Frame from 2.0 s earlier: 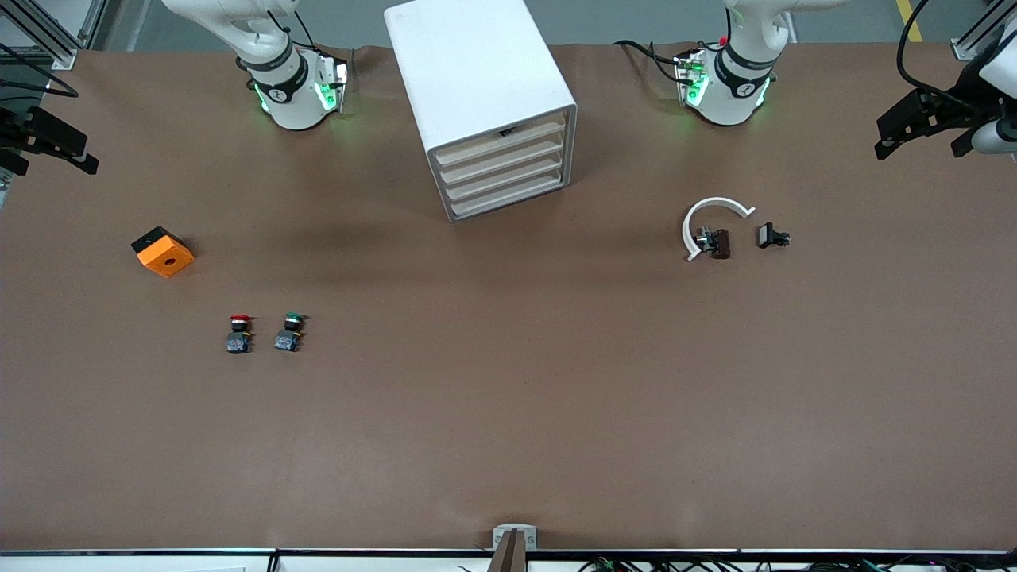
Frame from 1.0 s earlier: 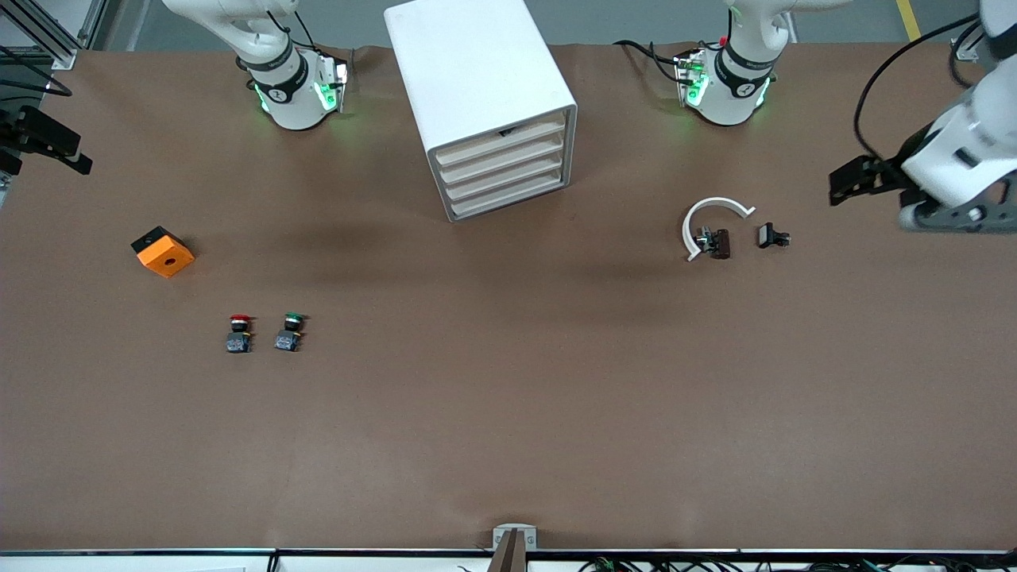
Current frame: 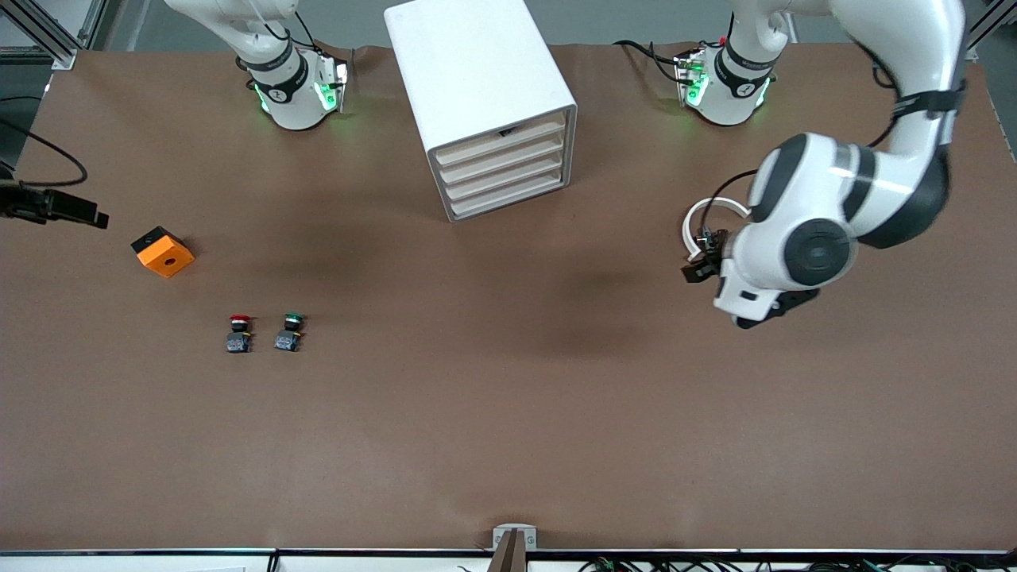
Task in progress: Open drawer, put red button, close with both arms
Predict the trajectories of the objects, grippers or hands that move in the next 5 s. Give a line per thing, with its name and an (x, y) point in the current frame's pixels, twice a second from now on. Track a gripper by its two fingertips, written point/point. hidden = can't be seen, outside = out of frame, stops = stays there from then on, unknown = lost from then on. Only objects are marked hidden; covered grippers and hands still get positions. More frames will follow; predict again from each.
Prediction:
red push button: (240, 334) (240, 334) (240, 334) (240, 334) (240, 334) (240, 334) (240, 334) (239, 331) (232, 315) (283, 284) (363, 250)
white cabinet drawer: (493, 122) (493, 122) (493, 122) (493, 122) (493, 122) (493, 122) (493, 122) (495, 128) (507, 159) (512, 175) (513, 179)
robot's left gripper: (697, 267)/(744, 245) (620, 251)/(649, 216) (586, 233)/(595, 189) (549, 218)/(554, 176) (538, 211)/(533, 176) (524, 188)/(520, 166) (511, 164)/(508, 146) (510, 160)/(509, 155) (524, 192)/(523, 187) (539, 227)/(537, 215) (586, 262)/(584, 221)
robot's right gripper: (48, 217)/(104, 221) (72, 268)/(126, 270) (138, 326)/(185, 324) (187, 342)/(229, 340) (208, 346)/(249, 344) (215, 342)/(255, 340) (224, 341)/(253, 340) (231, 341)/(248, 340) (217, 321)/(235, 322) (261, 301)/(279, 308) (366, 256)/(381, 268)

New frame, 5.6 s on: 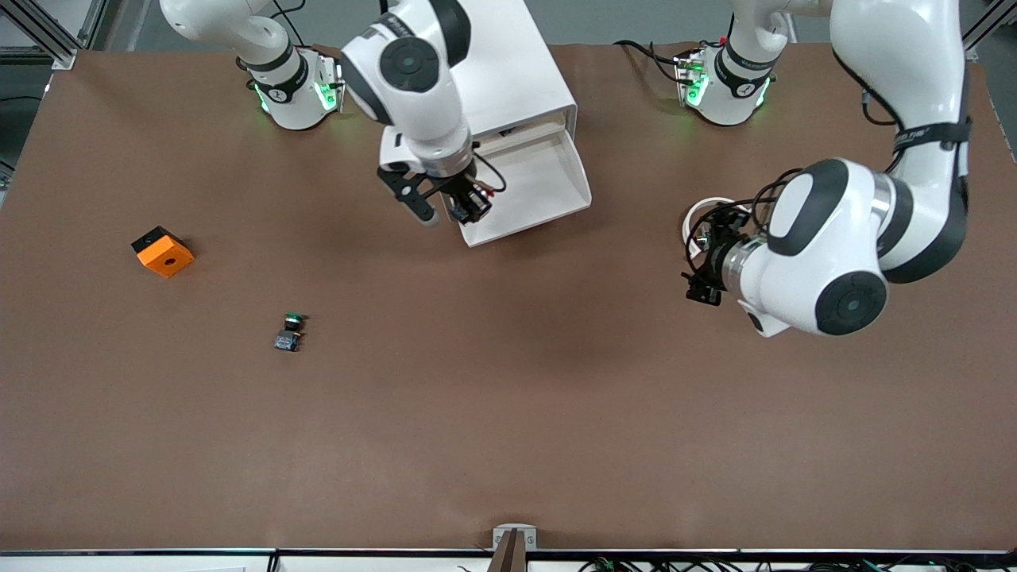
red push button: (466, 205) (488, 201) (511, 196) (532, 192) (532, 194) (532, 194) (532, 194) (532, 194) (523, 173) hidden hidden
white cabinet drawer: (515, 184) (515, 184) (515, 184) (515, 184) (515, 184) (515, 184) (515, 184) (515, 184) (505, 159) (495, 130) (493, 122)
robot's left gripper: (686, 272)/(701, 222) (750, 256)/(794, 218) (793, 225)/(848, 206) (782, 211)/(835, 202) (710, 224)/(762, 222) (628, 249)/(673, 241) (575, 254)/(617, 244) (539, 243)/(579, 230) (518, 213)/(556, 198) (503, 179)/(540, 162) (504, 186)/(539, 165)
robot's right gripper: (460, 205)/(474, 218) (493, 197)/(506, 209) (516, 198)/(529, 211) (521, 192)/(535, 205) (501, 179)/(535, 207) (418, 213)/(462, 239) (257, 240)/(311, 256) (92, 240)/(148, 245) (70, 232)/(126, 238) (63, 214)/(122, 218) (38, 174)/(101, 177)

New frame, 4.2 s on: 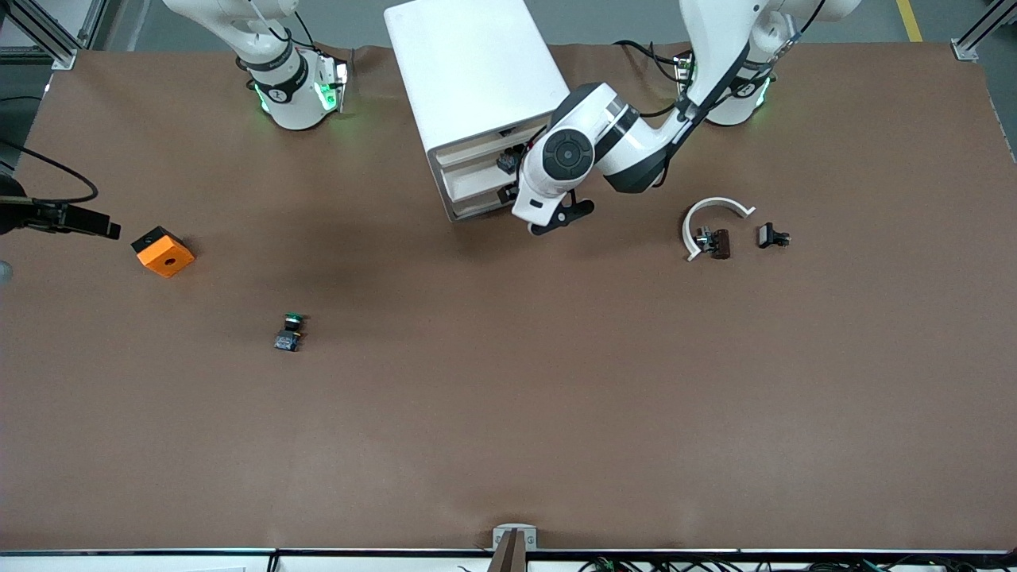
robot's left gripper: (511, 194)/(549, 177) (503, 180)/(539, 161) (520, 217)/(554, 192) (604, 286)/(641, 257) (716, 316)/(754, 281) (807, 302)/(858, 269) (867, 260)/(927, 233) (903, 182)/(971, 165) (853, 159)/(920, 149) (865, 158)/(934, 154) (863, 161)/(932, 158)
robot's right gripper: (59, 226)/(117, 232) (55, 205)/(116, 209) (33, 153)/(97, 156) (52, 171)/(114, 172) (53, 173)/(118, 171) (43, 154)/(110, 151) (60, 146)/(123, 142) stops

